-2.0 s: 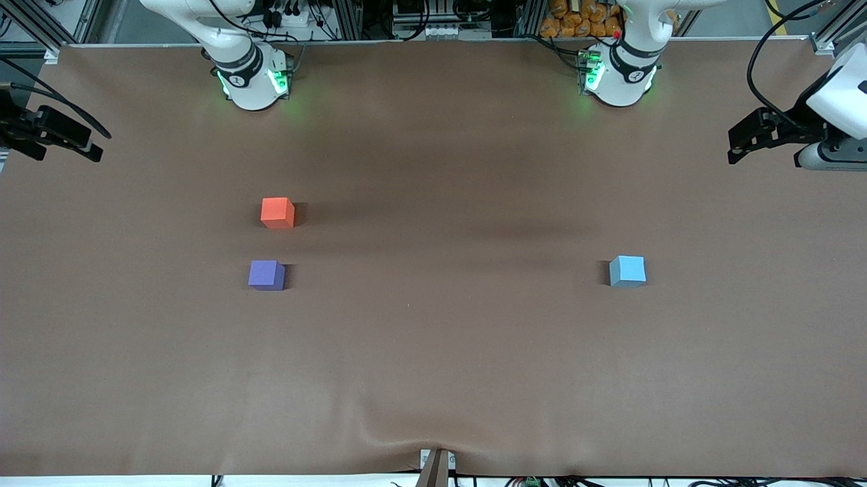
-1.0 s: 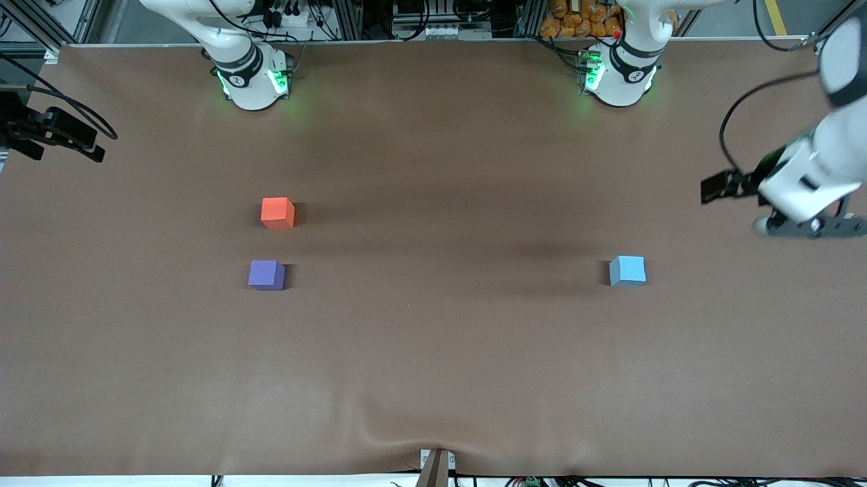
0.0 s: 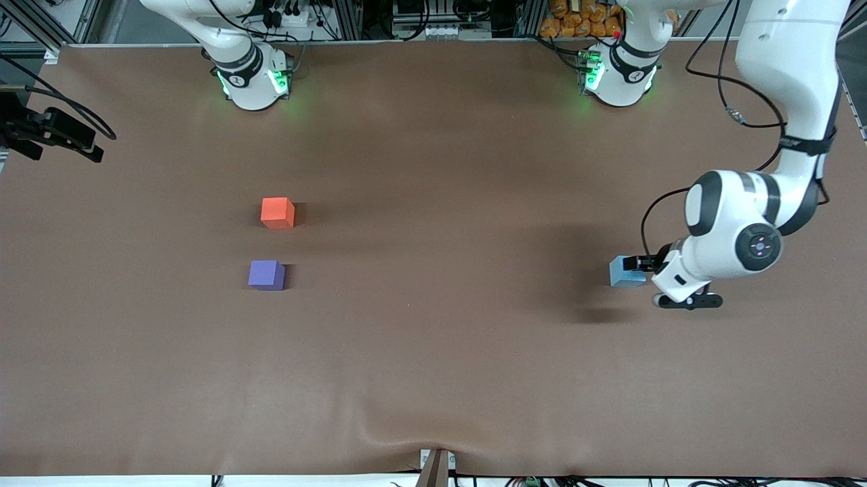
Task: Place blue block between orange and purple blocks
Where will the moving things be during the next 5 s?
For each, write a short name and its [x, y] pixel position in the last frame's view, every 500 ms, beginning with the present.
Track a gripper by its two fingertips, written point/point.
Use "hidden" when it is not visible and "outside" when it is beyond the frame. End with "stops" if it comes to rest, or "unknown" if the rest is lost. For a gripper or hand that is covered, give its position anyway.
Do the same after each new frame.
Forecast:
light blue block: [627, 271] [626, 271] [625, 273] [547, 267] hidden [424, 219] hidden hidden [424, 219] stops
robot's left gripper: [629, 266]/[666, 265] [610, 271]/[646, 271] [611, 273]/[632, 273] [547, 266]/[570, 265] [431, 226]/[452, 224] [407, 212]/[438, 211] [488, 253]/[529, 246] [614, 268]/[659, 265] [638, 246]/[684, 250] [701, 216]/[757, 225] [703, 182]/[763, 183]
robot's right gripper: [42, 155]/[99, 157] [42, 155]/[99, 157] [42, 155]/[98, 157] [42, 155]/[98, 157] [42, 155]/[98, 157] [42, 155]/[98, 157] [49, 157]/[105, 159] [127, 183]/[179, 178] [251, 222]/[296, 222] [356, 228]/[394, 233] [392, 213]/[428, 218]

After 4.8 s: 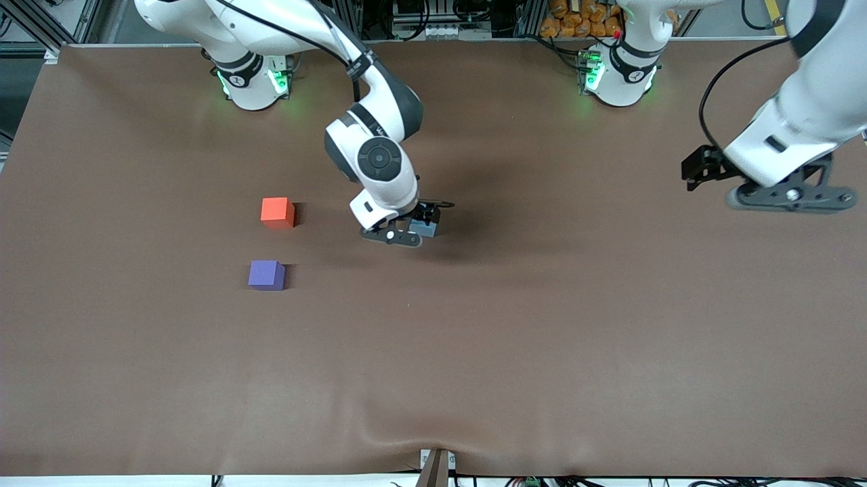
light blue block: [424, 219] [424, 219] [424, 219] [363, 236] [300, 235] [272, 232] [264, 235] [263, 238] [266, 239] stops
robot's left gripper: [691, 187]/[751, 190] [726, 173]/[788, 172] [748, 151]/[812, 150] [726, 149]/[787, 152] [715, 184]/[772, 188] [728, 188]/[786, 190] stops
robot's right gripper: [390, 216]/[426, 222] [400, 213]/[435, 218] [405, 219]/[431, 222] [366, 223]/[389, 226] [275, 231]/[297, 231] [252, 234]/[273, 233] [248, 235]/[269, 234] [246, 238]/[266, 237] [250, 239]/[270, 238] [254, 242]/[273, 241] [258, 244]/[277, 243]

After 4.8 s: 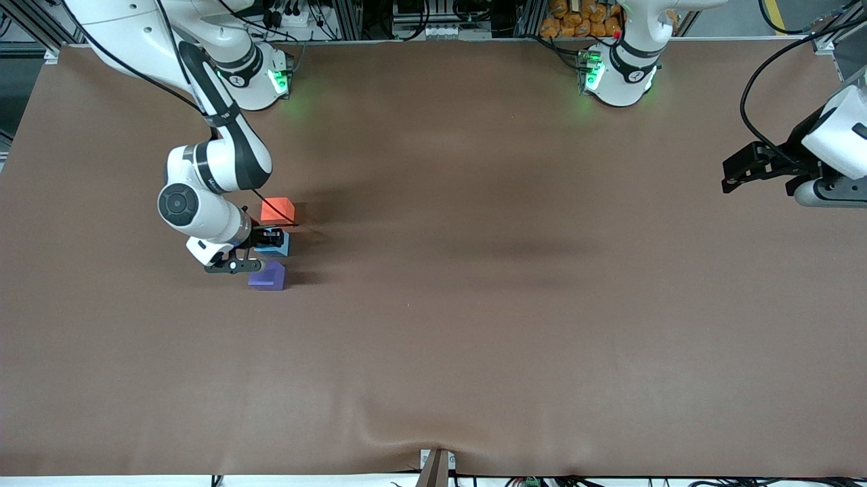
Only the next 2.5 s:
robot's right gripper: [258, 244]/[277, 243] [248, 241]/[280, 239] [183, 245]/[229, 242] [73, 209]/[128, 208] [20, 149]/[79, 151] [43, 148]/[101, 150]

